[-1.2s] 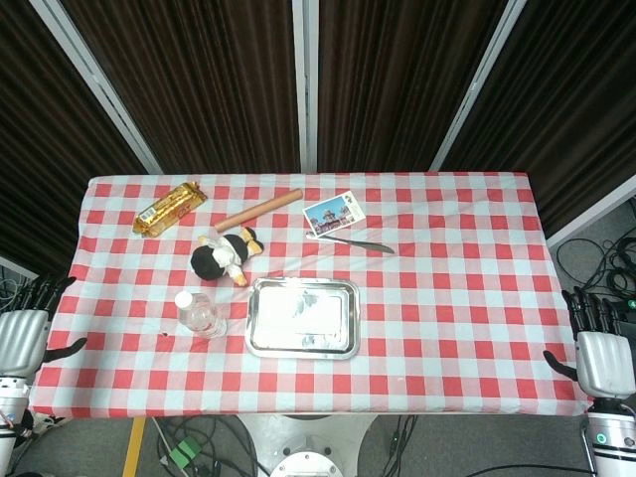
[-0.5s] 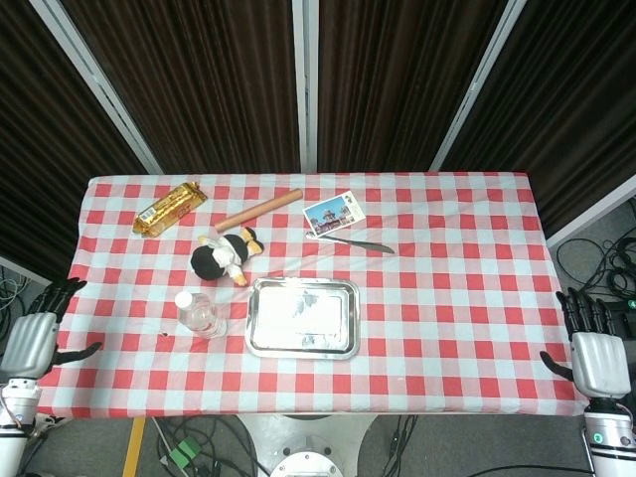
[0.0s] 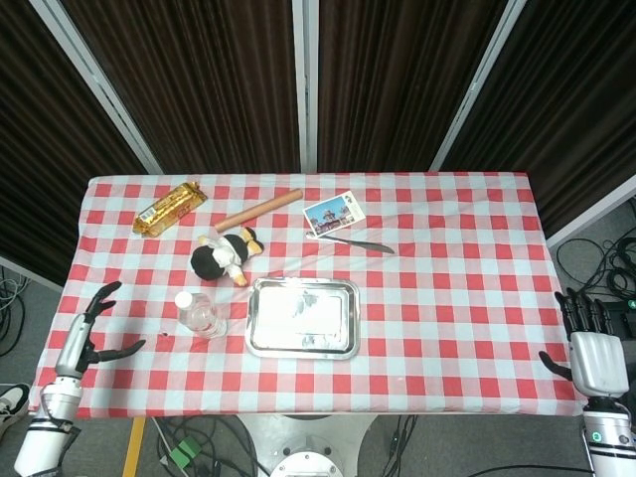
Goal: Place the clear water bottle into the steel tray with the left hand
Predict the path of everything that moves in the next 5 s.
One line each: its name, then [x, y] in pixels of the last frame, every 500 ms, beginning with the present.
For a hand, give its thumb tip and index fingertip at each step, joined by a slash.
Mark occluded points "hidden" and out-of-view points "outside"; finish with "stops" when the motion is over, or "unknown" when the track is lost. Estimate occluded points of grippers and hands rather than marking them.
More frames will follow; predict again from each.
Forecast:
clear water bottle with white cap: [201, 315] [201, 315] [203, 314] [212, 310] [201, 311] [202, 287] [202, 248] [203, 241] [206, 255] [198, 245] [185, 242]
left robot hand: [145, 341]/[121, 283] [183, 335]/[162, 273] [208, 336]/[193, 279] [216, 327]/[206, 282] [218, 318]/[209, 287] [218, 291]/[206, 265] [219, 255]/[208, 227] [221, 247]/[210, 218] [222, 261]/[212, 234] [215, 250]/[204, 223] [202, 247]/[190, 220]

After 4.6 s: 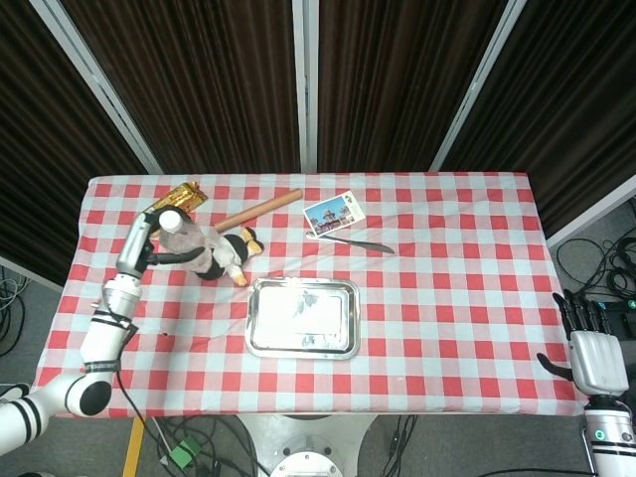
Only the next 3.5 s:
clear water bottle with white cap: [186, 242] [185, 241] [240, 282] [275, 312] [281, 318] [289, 318] stops
left robot hand: [205, 248]/[193, 221] [202, 246]/[190, 220] [255, 286]/[245, 257] [289, 316]/[281, 286] [295, 326]/[291, 292] [298, 328]/[296, 282] [288, 300]/[284, 241] [210, 226]/[194, 172]

